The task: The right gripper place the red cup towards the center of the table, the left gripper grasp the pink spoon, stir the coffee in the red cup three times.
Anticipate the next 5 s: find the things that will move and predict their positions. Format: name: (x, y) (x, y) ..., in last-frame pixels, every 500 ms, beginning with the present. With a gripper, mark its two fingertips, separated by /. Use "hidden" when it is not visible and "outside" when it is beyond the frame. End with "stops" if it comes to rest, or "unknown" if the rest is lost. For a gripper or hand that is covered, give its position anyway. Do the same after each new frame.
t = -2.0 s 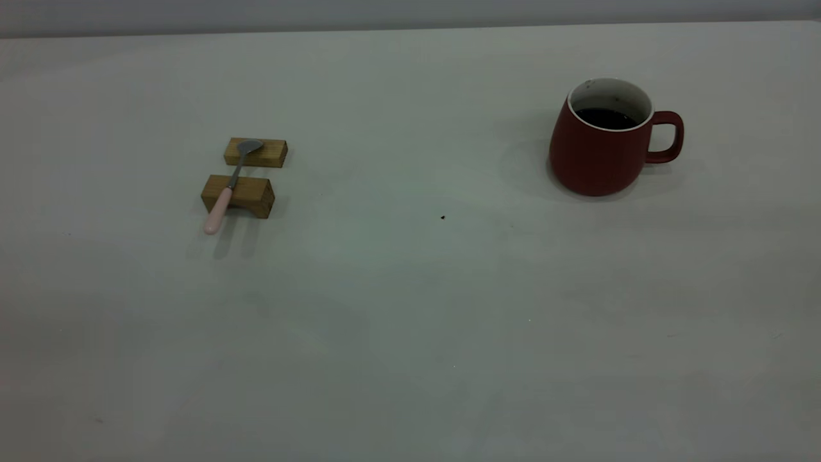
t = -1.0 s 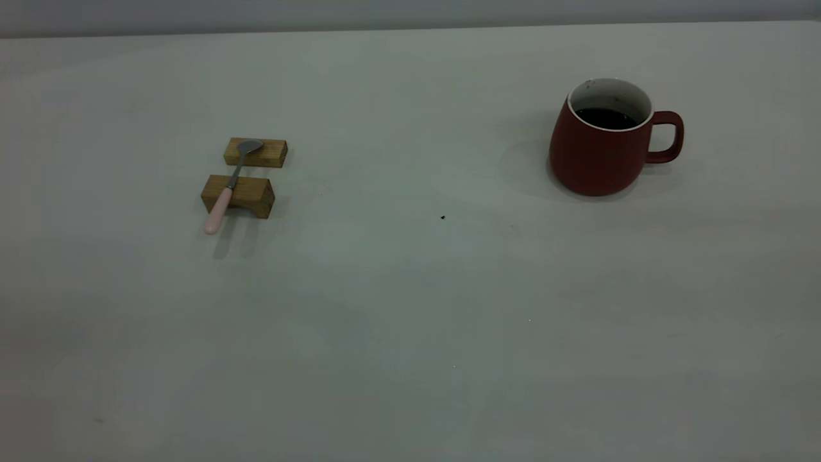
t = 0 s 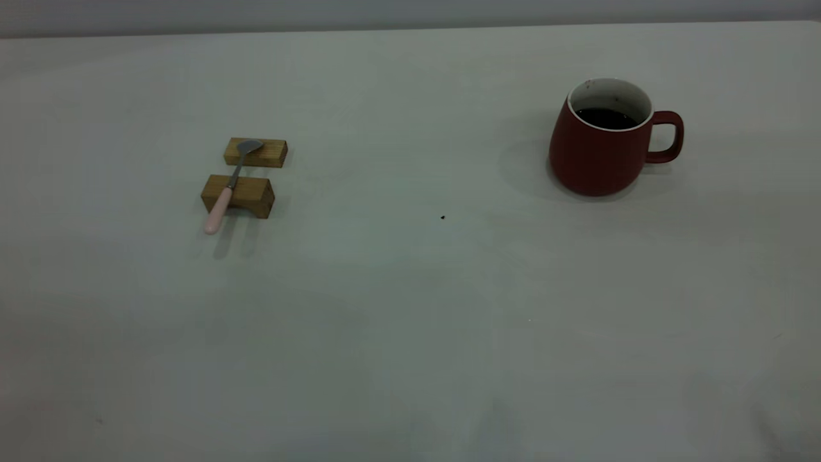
red cup: (608, 137) (608, 137) (608, 137) (608, 137) (607, 137) (585, 134) (519, 138) (448, 146) (425, 150) stops
robot's right gripper: outside (764, 24)/outside (679, 113)/(684, 80) (665, 111)/(672, 80) (666, 145)/(674, 115) (645, 153)/(653, 122) (565, 150)/(568, 115) (469, 148)/(471, 111) (503, 104)/(516, 73) (663, 16)/(718, 22) outside

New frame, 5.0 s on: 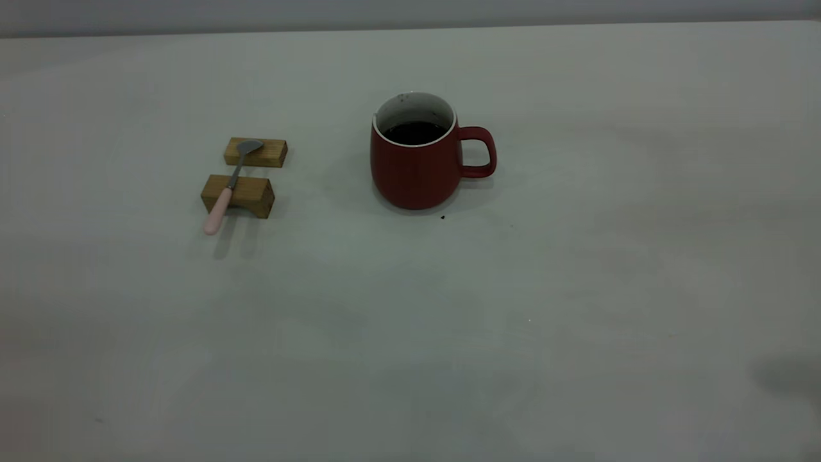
pink-handled spoon: (231, 187) (231, 187) (231, 187) (231, 187) (231, 187) (231, 187) (231, 187) (231, 187) (231, 187) (238, 163) (246, 131)
robot's left gripper: outside outside outside outside outside outside outside/(53, 98) (157, 167)/(211, 164) (191, 208)/(241, 206) (212, 231)/(236, 229) (251, 156)/(263, 150)

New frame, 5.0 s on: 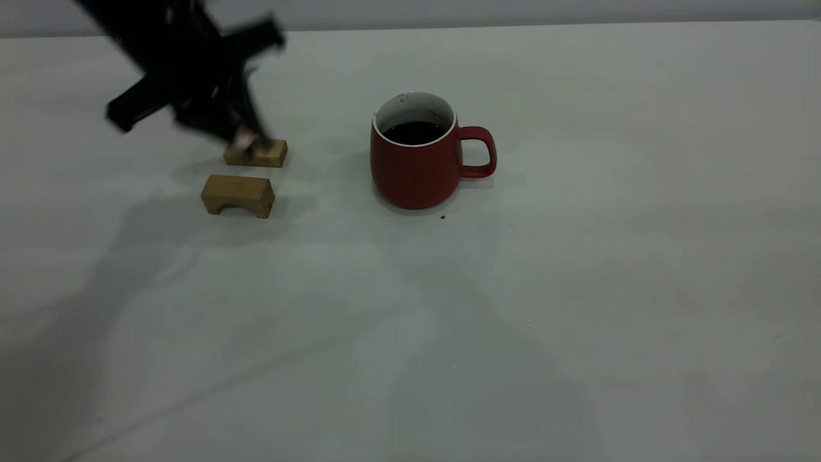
pink-handled spoon: (246, 131) (316, 76) (385, 22) (418, 42) (434, 68) (445, 96) (419, 116) (449, 103) (399, 103) (426, 112) (439, 126)
robot's left gripper: (251, 156)/(263, 150) outside outside outside (486, 57)/(481, 51) (468, 50)/(463, 45) (461, 88)/(457, 83) (490, 72)/(485, 65) (436, 74)/(433, 69) (475, 73)/(471, 68) (470, 120)/(465, 96)

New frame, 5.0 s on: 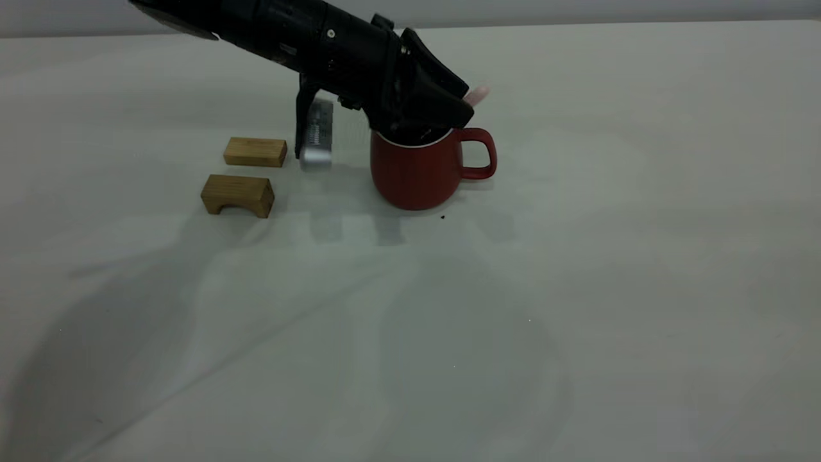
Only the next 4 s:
robot's left gripper: (470, 120)/(465, 96) (403, 94)/(437, 50) outside outside outside outside outside outside outside

